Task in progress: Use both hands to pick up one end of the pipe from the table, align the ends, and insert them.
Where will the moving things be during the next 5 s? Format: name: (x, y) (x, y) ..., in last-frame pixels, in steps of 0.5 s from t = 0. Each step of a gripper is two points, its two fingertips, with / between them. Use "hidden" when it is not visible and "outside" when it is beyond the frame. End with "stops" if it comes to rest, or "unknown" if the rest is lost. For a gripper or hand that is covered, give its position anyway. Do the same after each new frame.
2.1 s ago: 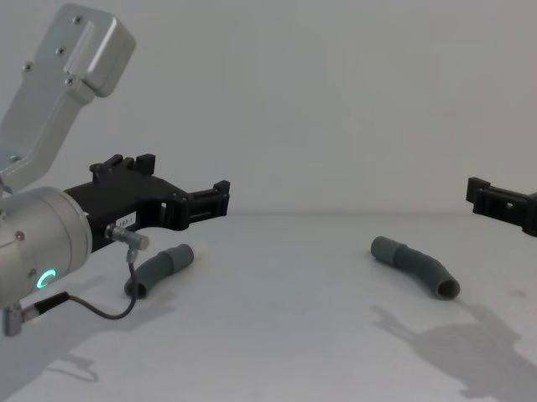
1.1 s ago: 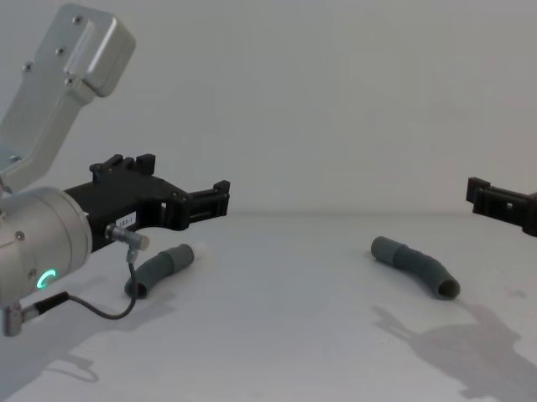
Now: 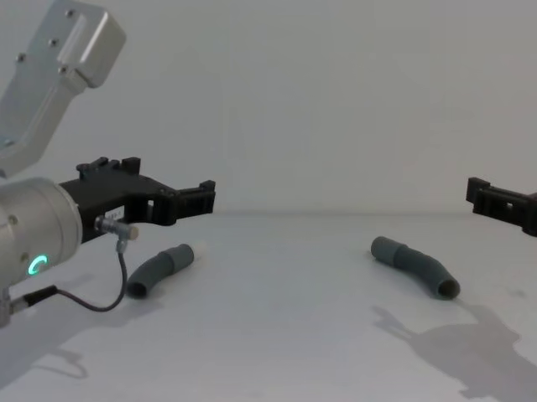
robot's left gripper: (141, 162)/(212, 187) (102, 173)/(171, 192) (93, 197)/(156, 214) (105, 213)/(163, 230) (114, 222)/(169, 240) (122, 230)/(176, 248) (134, 237)/(186, 252) (142, 244)/(194, 258) (146, 250)/(198, 263) (147, 252)/(199, 265) (152, 252)/(202, 264)

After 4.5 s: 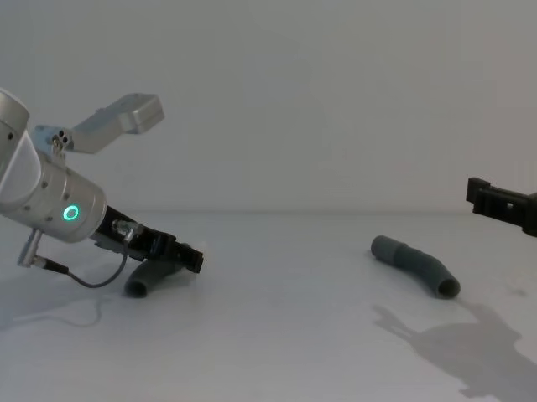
robot's left gripper: (147, 252)/(199, 265) (153, 252)/(202, 264) (166, 254)/(193, 261) (170, 255)/(188, 259) stops
robot's right gripper: (467, 184)/outside (467, 184)/outside (467, 184)/outside (467, 184)/outside (467, 184)/outside (427, 161)/(502, 152) (385, 170)/(455, 159) (371, 193)/(437, 182) (356, 211)/(417, 195) (353, 231)/(409, 208) (366, 246)/(420, 223)

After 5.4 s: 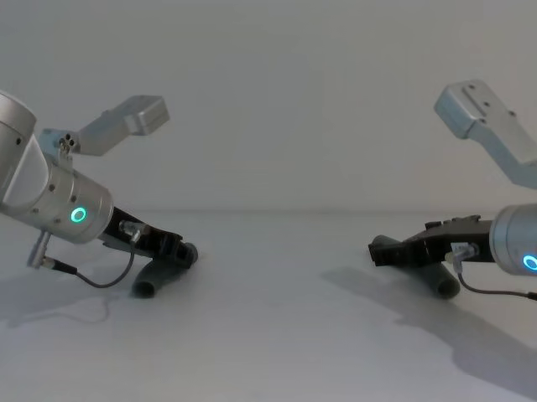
gray corrugated pipe with white connector: (169, 266) (169, 266) (169, 266) (169, 266) (169, 266) (169, 266) (171, 264) (181, 235) (194, 199) (213, 174) (238, 161)
robot's left gripper: (171, 255)/(188, 259) (171, 255)/(188, 259) (171, 255)/(188, 259) (171, 255)/(188, 259) (171, 255)/(188, 259) (171, 255)/(188, 259) (172, 254)/(188, 259) (187, 227)/(202, 233) (203, 187)/(215, 195) (225, 161)/(234, 172) (255, 147)/(260, 160)
robot's right gripper: (369, 250)/(423, 226) (369, 246)/(420, 222) (376, 252)/(426, 232) (381, 267)/(432, 250) (387, 270)/(425, 258) (401, 268)/(416, 263) (403, 268)/(416, 264) (402, 268)/(415, 264) (403, 268)/(415, 264) (403, 268)/(415, 264) (400, 264)/(411, 260)

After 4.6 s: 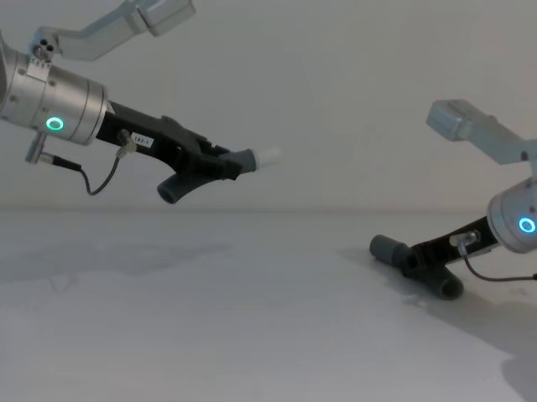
gray corrugated pipe with white connector: (217, 169) (243, 159) (265, 156) (270, 155) (276, 157) (277, 176) (269, 176) (277, 159) (282, 155) (273, 155) (273, 153)
gray corrugated pipe with gray socket: (417, 265) (418, 256) (446, 230) (468, 229) (481, 229) (477, 198) (470, 188) (462, 193) (456, 196) (462, 190) (464, 188)
robot's left gripper: (231, 157)/(239, 169) (261, 146)/(265, 158) (286, 142)/(286, 156) (293, 142)/(291, 156) (298, 143)/(296, 158) (300, 164)/(297, 178) (293, 166)/(291, 181) (299, 147)/(300, 164) (303, 140)/(306, 158) (294, 140)/(298, 158) (289, 140)/(293, 158)
robot's right gripper: (403, 268)/(416, 264) (401, 259)/(412, 254) (427, 233)/(436, 227) (448, 233)/(454, 225) (462, 234)/(465, 225) (459, 204)/(462, 194) (454, 194)/(458, 183) (444, 199)/(448, 189) (437, 203)/(441, 192) (443, 197)/(448, 186) (447, 195)/(452, 184)

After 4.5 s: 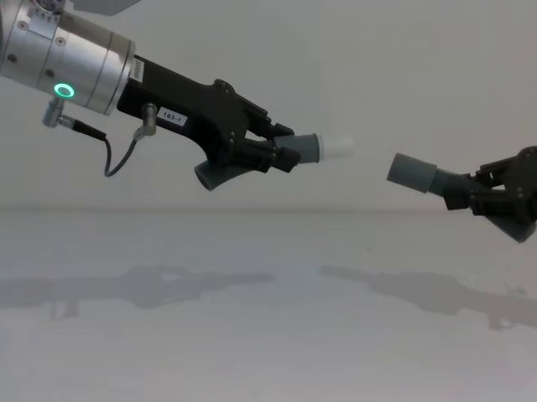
gray corrugated pipe with white connector: (273, 155) (273, 153) (273, 151) (274, 149) (277, 148) (282, 153) (285, 151) (291, 143) (303, 147) (312, 149) (318, 144)
gray corrugated pipe with gray socket: (462, 190) (464, 188) (466, 185) (469, 184) (479, 178) (488, 164) (499, 169) (500, 187) (497, 188) (495, 183) (493, 186)
robot's left gripper: (294, 140)/(298, 158) (289, 140)/(293, 158) (289, 139)/(294, 158) (297, 134)/(300, 153) (298, 132)/(301, 151) (305, 138)/(307, 158) (309, 136)/(311, 156) (315, 128)/(316, 148) (326, 132)/(326, 152) (337, 135)/(336, 154) (342, 129)/(342, 149)
robot's right gripper: (443, 197)/(448, 186) (447, 195)/(452, 184) (447, 193)/(452, 182) (451, 190)/(455, 178) (460, 191)/(464, 178) (469, 173)/(472, 159) (481, 174)/(485, 160) (480, 199)/(483, 185) (478, 198)/(480, 184) (475, 193)/(478, 179) (473, 197)/(476, 182)

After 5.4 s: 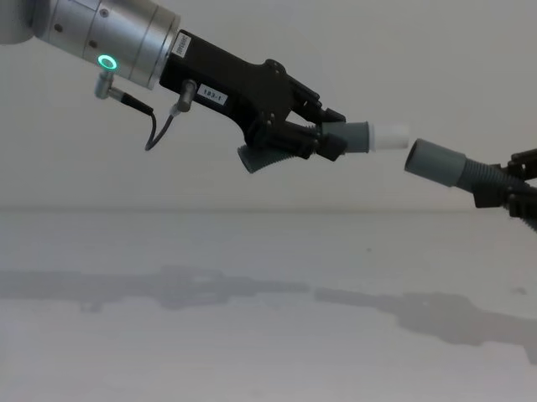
gray corrugated pipe with white connector: (322, 142) (324, 142) (326, 142) (331, 142) (333, 142) (326, 140) (319, 137) (320, 137) stops
gray corrugated pipe with gray socket: (492, 183) (491, 177) (491, 171) (489, 166) (490, 164) (496, 170) (503, 177) (503, 174) (503, 172) (503, 170) (498, 170)
robot's left gripper: (345, 127)/(345, 146) (344, 127)/(344, 146) (348, 127)/(348, 146) (357, 128)/(357, 147) (356, 130)/(356, 149) (347, 127)/(345, 146) (344, 126)/(341, 144) (343, 126)/(341, 144) (347, 127)/(344, 146) stops
robot's right gripper: (472, 192)/(474, 178) (471, 185)/(473, 171) (470, 180)/(472, 166) (468, 174)/(470, 161) (469, 172)/(471, 158) (477, 184)/(477, 167) (481, 191)/(481, 173) (482, 193)/(481, 175) (483, 187)/(483, 170) (481, 184)/(482, 167) (476, 183)/(476, 167)

